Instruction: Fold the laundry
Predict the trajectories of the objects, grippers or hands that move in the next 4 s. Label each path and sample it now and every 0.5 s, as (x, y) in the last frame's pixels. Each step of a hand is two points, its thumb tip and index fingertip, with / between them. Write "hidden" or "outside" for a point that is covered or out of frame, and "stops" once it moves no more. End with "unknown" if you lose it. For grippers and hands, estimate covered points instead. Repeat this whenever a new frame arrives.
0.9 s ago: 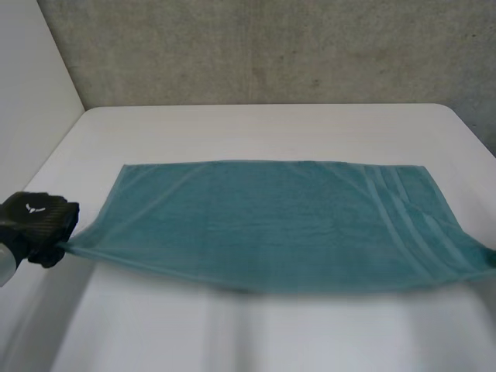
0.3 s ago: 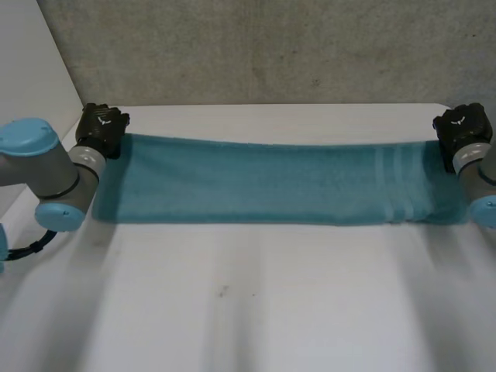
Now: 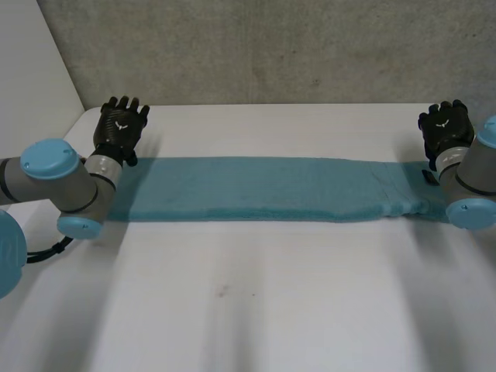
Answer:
teal towel: (278, 189) (278, 189) (278, 189) (335, 198) (291, 200) (277, 200) (281, 198) (270, 197) (240, 197)
left hand: (133, 164)/(146, 107) (134, 201)/(148, 134) (144, 226)/(156, 157) (144, 227)/(154, 158) (138, 223)/(147, 152) (155, 202)/(167, 129) (176, 207)/(192, 138) (179, 203)/(194, 134) (160, 179)/(167, 104)
right hand: (433, 167)/(421, 122) (458, 203)/(448, 153) (458, 209)/(455, 190) outside (212, 170)/(195, 150) (266, 181)/(246, 123) (334, 193)/(321, 152) (320, 197)/(311, 170) (212, 191)/(195, 153)

